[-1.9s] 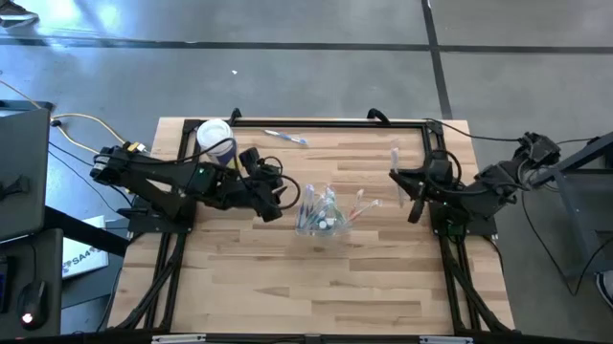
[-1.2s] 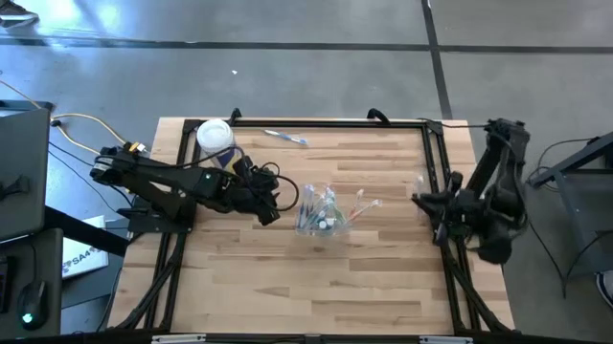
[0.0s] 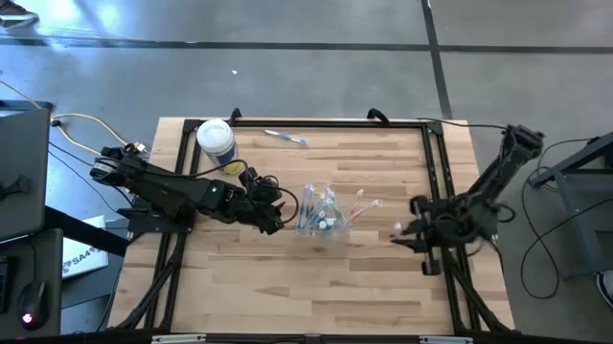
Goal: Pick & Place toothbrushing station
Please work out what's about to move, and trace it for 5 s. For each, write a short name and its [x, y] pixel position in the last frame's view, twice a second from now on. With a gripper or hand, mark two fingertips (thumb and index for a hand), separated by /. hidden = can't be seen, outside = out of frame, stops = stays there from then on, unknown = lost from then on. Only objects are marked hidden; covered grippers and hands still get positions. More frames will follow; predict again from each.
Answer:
translucent white toothbrush: [397, 231] [393, 211] [366, 210] [359, 212] [351, 213] [364, 209] [379, 199] [376, 195] [365, 196] [357, 199] [352, 203]
robot's left gripper: [277, 185]/[285, 200] [279, 188]/[288, 204] [282, 188]/[291, 204] [282, 189]/[292, 204] [286, 190]/[296, 205] [287, 191]/[297, 207] [287, 193]/[296, 209] stops
robot's right gripper: [391, 239]/[391, 238] [384, 219]/[384, 217] [363, 216]/[363, 214] [343, 218]/[343, 217] [343, 215]/[343, 214] [354, 214]/[354, 213] [381, 201]/[382, 200] [369, 192]/[370, 191] [361, 195]/[361, 194] [353, 199]/[354, 198] [350, 202]/[350, 200]

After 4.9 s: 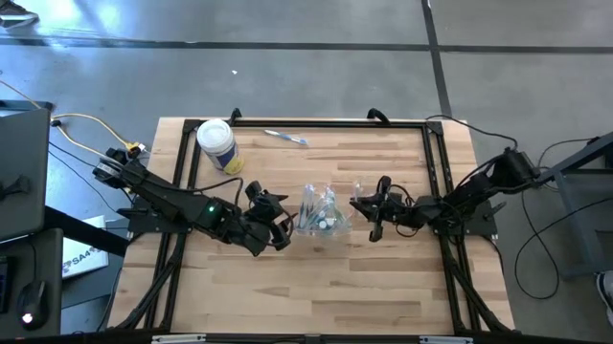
translucent white toothbrush: [353, 202] [346, 210] [344, 214] stops
robot's left gripper: [288, 196]/[298, 212] [304, 196]/[313, 214] [328, 195]/[333, 212] [343, 203]/[345, 221] [348, 201]/[350, 219] [353, 208]/[354, 214] [353, 212]/[353, 213] stops
robot's right gripper: [350, 202]/[350, 201] [342, 209]/[342, 208] [342, 219]/[342, 218] [342, 219]/[342, 218] [342, 219]/[342, 218] [341, 219]/[341, 218] [341, 225]/[341, 218] [345, 233]/[346, 216] [343, 234]/[342, 217] [343, 236]/[340, 219] [341, 232]/[340, 222]

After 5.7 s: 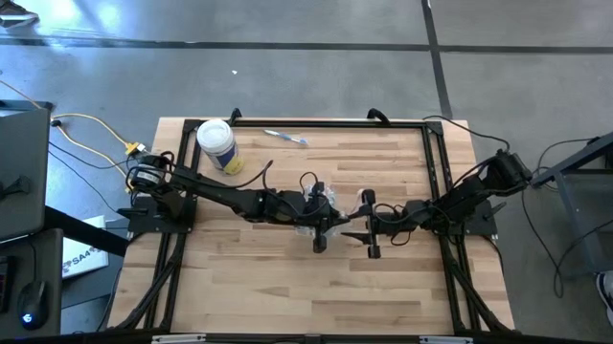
translucent white toothbrush: [341, 220] [341, 220] [340, 219] [338, 217] [333, 213] [332, 213] [332, 213] [329, 209] [328, 203] stops
robot's left gripper: [350, 214]/[350, 215] [350, 215]/[350, 216] [348, 212]/[348, 213] [347, 210]/[347, 211] [343, 211]/[343, 212] [342, 212]/[342, 213] [340, 213]/[340, 214] [340, 210]/[340, 211] [336, 206]/[336, 207] [337, 210]/[337, 211] [337, 211]/[337, 213]

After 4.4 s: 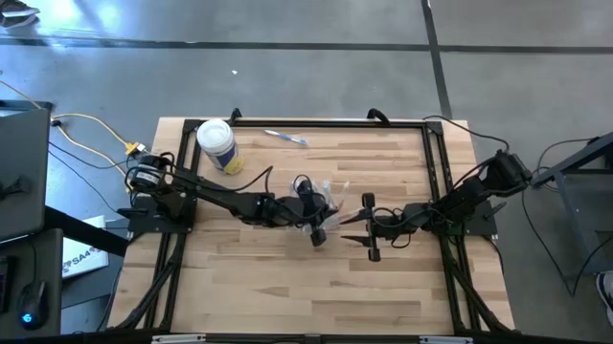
robot's left gripper: [337, 208]/[338, 209] [337, 211]/[338, 212] [336, 210]/[337, 214] [334, 209]/[335, 213] [332, 207]/[334, 211] [333, 207]/[335, 211] [332, 207]/[333, 211] [331, 204]/[334, 215] [331, 198]/[335, 213] [319, 177]/[322, 195] [289, 112]/[297, 126]
robot's right gripper: [341, 236]/[340, 225] [340, 239]/[338, 228] [334, 240]/[330, 229] [336, 243]/[332, 231] [336, 243]/[332, 232] [336, 243]/[332, 232] [336, 243]/[332, 232] [336, 243]/[332, 232] [336, 243]/[332, 232] [347, 250]/[342, 238] [372, 274]/[364, 263]

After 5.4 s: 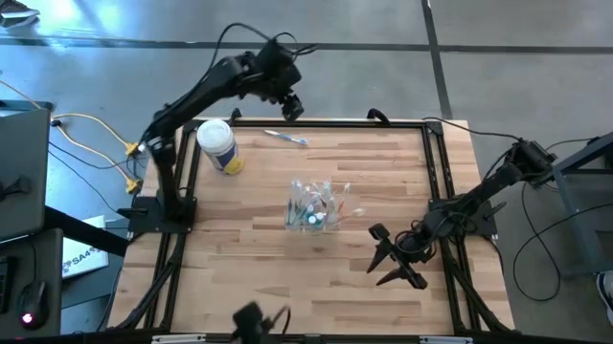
human hand: outside [249, 322]/[245, 305] [256, 318]/[257, 299] [260, 314]/[260, 297] [262, 314]/[261, 298] [264, 314]/[263, 299] [267, 312]/[265, 297] [267, 305]/[264, 293] [260, 314]/[257, 302] [259, 319]/[256, 307] [261, 322]/[258, 310]
robot's left gripper: [291, 92]/[299, 103] [282, 101]/[287, 113] [283, 114]/[281, 126] [284, 125]/[281, 136] [287, 132]/[284, 143] [287, 138]/[284, 149] [288, 132]/[286, 143] [288, 128]/[288, 139] [282, 141]/[282, 146] [279, 138]/[279, 138] [289, 109]/[289, 109]

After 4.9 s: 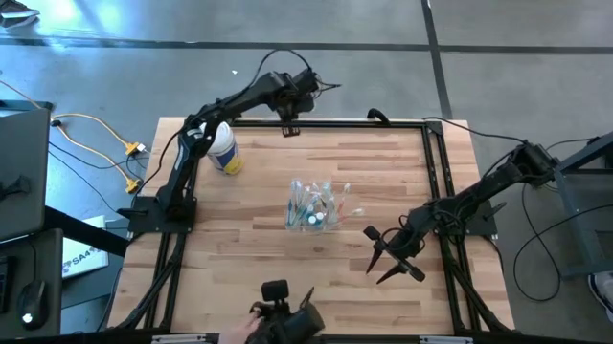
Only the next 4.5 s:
blue and white toothbrush: hidden hidden hidden hidden [268, 195] [278, 206] [285, 206] [288, 207] [292, 209] [294, 210]
robot's left gripper: [288, 117]/[288, 117] [288, 98]/[289, 98] [302, 131]/[302, 131] [262, 147]/[262, 148] [273, 197]/[273, 197] [282, 208]/[282, 208] [287, 206]/[287, 207] [288, 208]/[288, 209] [292, 213]/[293, 214] [293, 216]/[294, 217]
robot's right gripper: [376, 282]/[367, 274] [383, 290]/[373, 282] [384, 291]/[374, 283] [392, 300]/[382, 292] [390, 300]/[380, 291] [385, 296]/[375, 287] [382, 294]/[373, 284] [383, 294]/[373, 284] [381, 293]/[372, 283] [378, 289]/[369, 279]

